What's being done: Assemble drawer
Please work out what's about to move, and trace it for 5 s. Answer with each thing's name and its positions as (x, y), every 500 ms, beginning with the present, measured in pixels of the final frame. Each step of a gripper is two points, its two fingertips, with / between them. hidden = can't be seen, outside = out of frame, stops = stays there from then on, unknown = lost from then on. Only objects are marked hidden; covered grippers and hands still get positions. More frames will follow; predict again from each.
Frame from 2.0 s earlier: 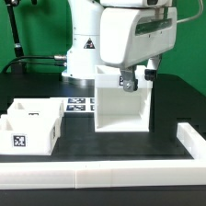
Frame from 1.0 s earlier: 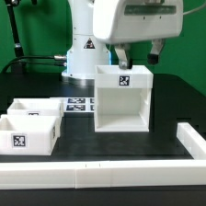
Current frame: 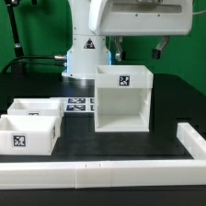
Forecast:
white drawer housing: (123, 98) (123, 98) (122, 98) (122, 98) (121, 99) (122, 103) (126, 116) (130, 118) (130, 118) (135, 116) (142, 115)
gripper: (124, 60)/(153, 58) (128, 66)/(158, 65) (130, 74)/(160, 73) (139, 75)/(151, 74) (144, 75)/(146, 75) (144, 75)/(146, 75) (152, 87)/(154, 87) (157, 89)/(159, 89) (161, 92)/(164, 92) (167, 91)/(169, 91) (162, 92)/(164, 92)

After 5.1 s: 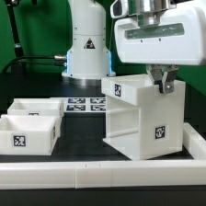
white drawer housing: (144, 115) (164, 115) (170, 124) (176, 128) (175, 129) stops
gripper: (162, 91)/(163, 91) (171, 93)/(172, 93) (178, 102)/(179, 103) (187, 107)/(188, 107) (183, 104)/(194, 111) (171, 92)/(195, 98) (157, 82)/(184, 85) (113, 79)/(152, 78) (85, 90)/(124, 85) (65, 100)/(102, 100) (55, 105)/(91, 105)

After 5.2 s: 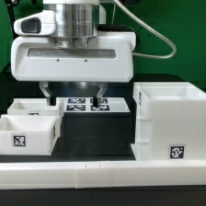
white drawer with knob: (26, 134) (26, 134) (26, 134) (27, 134) (27, 133) (32, 130) (46, 119) (56, 124) (67, 129) (77, 135) (85, 137)
gripper: (54, 105)/(91, 105) (39, 119)/(75, 120) (35, 135)/(70, 136) (39, 136)/(67, 137) (52, 137)/(54, 137) (52, 137)/(54, 137) (70, 121)/(72, 121) (73, 123)/(75, 123) (75, 125)/(76, 124) (74, 127)/(75, 126) (74, 129)/(74, 128)

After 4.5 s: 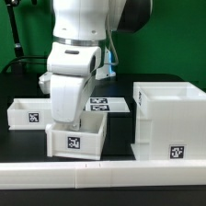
white drawer with knob: (77, 135) (85, 137) (92, 139) (100, 142) (110, 146) (115, 147) (115, 147) (115, 145) (116, 145) (119, 146) (119, 146)
gripper: (74, 127)/(75, 126) (74, 129)/(74, 128) (87, 133)/(87, 132) (88, 136)/(88, 135) (99, 142)/(99, 141) (101, 141)/(101, 140) (101, 139)/(101, 138) (103, 140)/(103, 139) (103, 140)/(103, 139) (107, 141)/(107, 140) (107, 142)/(107, 141)

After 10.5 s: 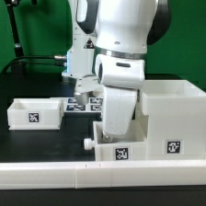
white drawer with knob: (120, 144) (122, 144) (122, 146) (122, 146) (122, 146) (122, 146) (123, 146) (127, 146) (134, 146) (151, 145) (163, 144)
gripper: (106, 139)/(106, 138) (107, 138)/(107, 137) (107, 141)/(105, 131) (99, 117)/(98, 102) (75, 114)/(76, 100) (64, 135)/(64, 117) (52, 138)/(54, 120) (73, 144)/(73, 125) (91, 145)/(92, 126) (107, 145)/(109, 125) (120, 143)/(120, 123)

